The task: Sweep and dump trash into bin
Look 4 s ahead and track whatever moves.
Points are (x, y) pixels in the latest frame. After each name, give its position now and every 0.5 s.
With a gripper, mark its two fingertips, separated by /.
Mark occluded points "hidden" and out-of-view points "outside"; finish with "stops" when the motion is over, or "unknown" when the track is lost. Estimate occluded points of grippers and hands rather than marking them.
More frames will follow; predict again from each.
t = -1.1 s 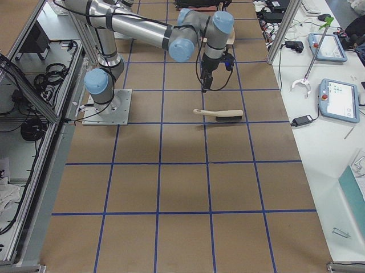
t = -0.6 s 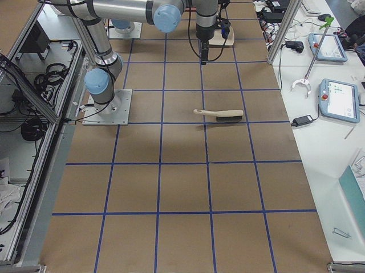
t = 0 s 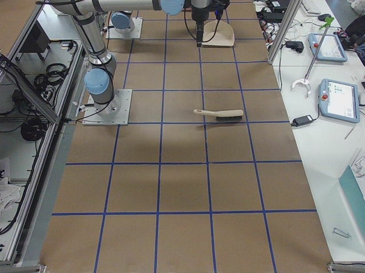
robot's left gripper: (220, 15)/(216, 15) (220, 16)/(216, 15) (224, 13)/(213, 13) (227, 2)/(215, 3) outside outside outside outside outside

